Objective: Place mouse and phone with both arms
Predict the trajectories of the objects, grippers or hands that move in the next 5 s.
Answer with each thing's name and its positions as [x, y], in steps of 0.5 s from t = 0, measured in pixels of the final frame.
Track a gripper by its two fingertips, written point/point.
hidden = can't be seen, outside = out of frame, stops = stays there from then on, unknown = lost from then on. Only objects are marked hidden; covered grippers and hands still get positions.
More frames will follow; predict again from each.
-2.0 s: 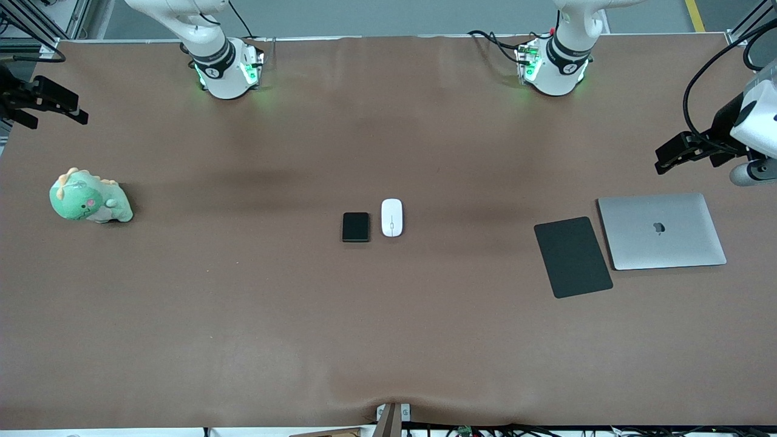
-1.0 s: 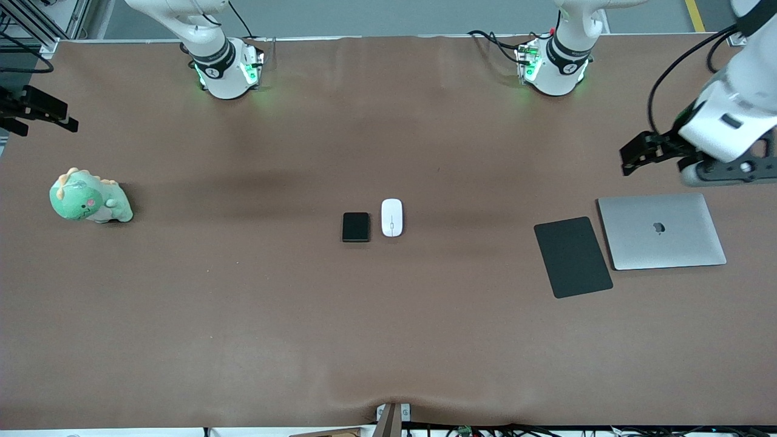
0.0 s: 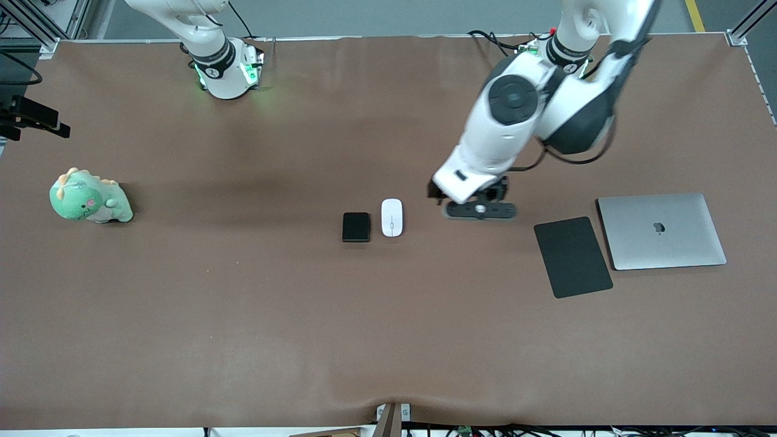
white computer mouse: [392, 217] [392, 217] [392, 217] [392, 217] [393, 219] [422, 246] [513, 267] [576, 261] stops
robot's left gripper: [440, 201]/[480, 202] [391, 205]/[426, 203] [378, 209]/[409, 207] [379, 217]/[409, 215] [382, 220]/[403, 218] [405, 244]/[425, 243] [501, 268]/[524, 266] [570, 262]/[592, 261] [566, 256]/[587, 255] [568, 264]/[602, 264] [619, 246]/[665, 241]
robot's right gripper: [22, 136]/[68, 133] [31, 139]/[76, 137] [41, 146]/[84, 144] [55, 156]/[96, 154] [81, 171]/[121, 167] [100, 182]/[139, 177] [136, 189]/[175, 185] [165, 199]/[203, 195] [216, 204]/[254, 202] [260, 210]/[296, 210] [303, 216]/[337, 218]

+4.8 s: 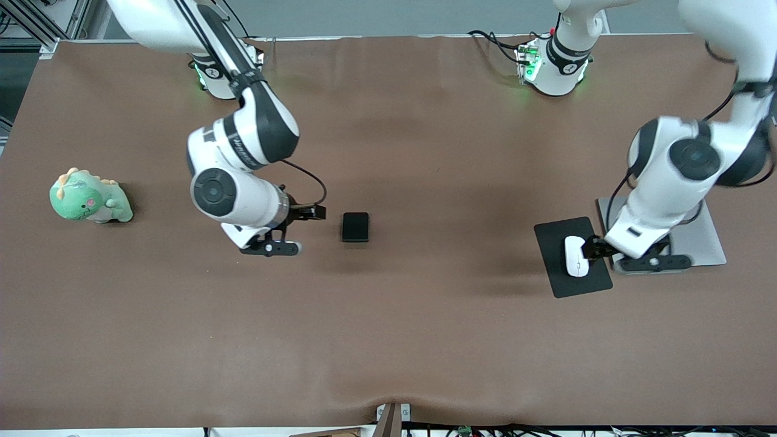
small black phone: [356, 227] [356, 227] [356, 227] [356, 227] [356, 227] [355, 227] [346, 230] [333, 232] [289, 233] [256, 224] [229, 221]
robot's left gripper: [591, 263]/[631, 261] [641, 216]/[693, 211] [655, 159]/[711, 155] [685, 138]/[742, 134] [693, 138]/[750, 135] [686, 140]/[742, 138] [675, 143]/[731, 141] [666, 149]/[721, 149] [662, 150]/[717, 150] [666, 149]/[722, 149] [668, 152]/[723, 152]
robot's right gripper: [284, 214]/[319, 215] [325, 219]/[358, 221] [339, 225]/[370, 227] [342, 222]/[372, 224] [342, 221]/[372, 222] [341, 222]/[371, 223] [342, 224]/[367, 225] [322, 223]/[348, 226] [275, 223]/[302, 227] [245, 215]/[270, 219] [217, 215]/[242, 218]

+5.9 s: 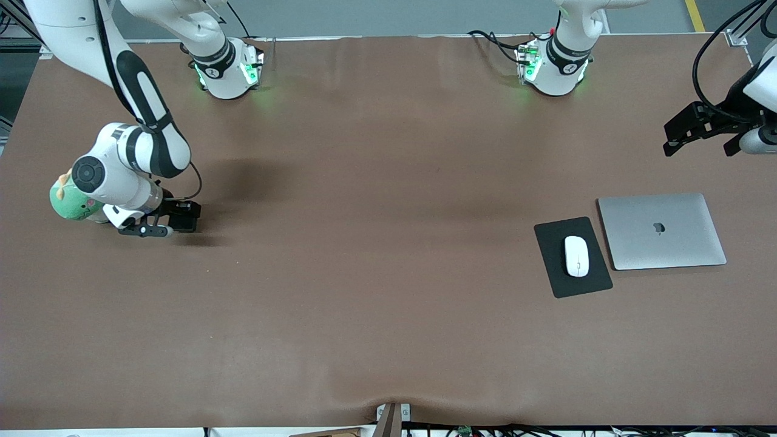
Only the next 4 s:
robot's left gripper: [668, 152]/[724, 152] [668, 152]/[723, 152] [666, 152]/[722, 152] [668, 146]/[724, 146] [666, 145]/[723, 145] [648, 154]/[702, 155] stops
robot's right gripper: [172, 212]/[196, 213] [170, 209]/[194, 210] [159, 217]/[189, 218] [134, 232]/[168, 232] [104, 236]/[142, 234] [66, 228]/[109, 226] [44, 198]/[89, 195] [23, 154]/[71, 152] [42, 127]/[91, 127]

